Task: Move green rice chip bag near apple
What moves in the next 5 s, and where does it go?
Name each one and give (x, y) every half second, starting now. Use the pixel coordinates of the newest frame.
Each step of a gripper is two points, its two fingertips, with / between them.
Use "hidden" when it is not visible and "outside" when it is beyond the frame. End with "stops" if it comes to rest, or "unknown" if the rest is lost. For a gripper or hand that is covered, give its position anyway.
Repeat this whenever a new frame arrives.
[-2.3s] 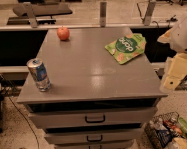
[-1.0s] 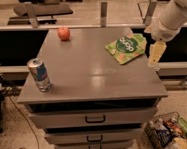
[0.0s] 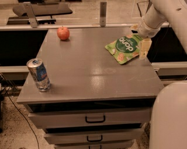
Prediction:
green rice chip bag: (127, 48) (127, 48) (127, 47) (125, 44) (123, 40) (121, 38) (117, 37) (102, 32) (92, 29) (84, 29) (79, 31)
robot gripper: (142, 59)/(130, 28) (137, 59)/(126, 30) (131, 60)/(121, 35) (129, 54)/(120, 34) (126, 49)/(120, 33) (124, 45)/(120, 32) (120, 44)/(115, 31) (107, 39)/(102, 26) (97, 37)/(92, 24) (90, 36)/(84, 23) (85, 38)/(79, 25)

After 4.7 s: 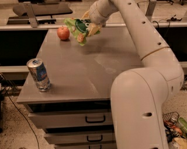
green rice chip bag: (82, 29) (77, 32) (74, 36) (74, 36) stops
robot gripper: (88, 36)/(82, 23) (84, 39)/(78, 26) (81, 42)/(74, 30) (80, 43)/(74, 31) (80, 44)/(73, 33) (79, 45)/(73, 33) (80, 45)/(74, 33) (83, 45)/(75, 28) (86, 47)/(75, 20) (87, 47)/(74, 19) (87, 47)/(73, 18)

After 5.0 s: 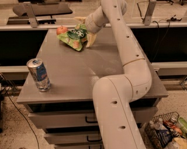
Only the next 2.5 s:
robot gripper: (87, 47)/(73, 18) (87, 47)/(73, 18) (87, 47)/(73, 18) (87, 47)/(73, 18) (87, 47)/(73, 18) (85, 46)/(74, 25)

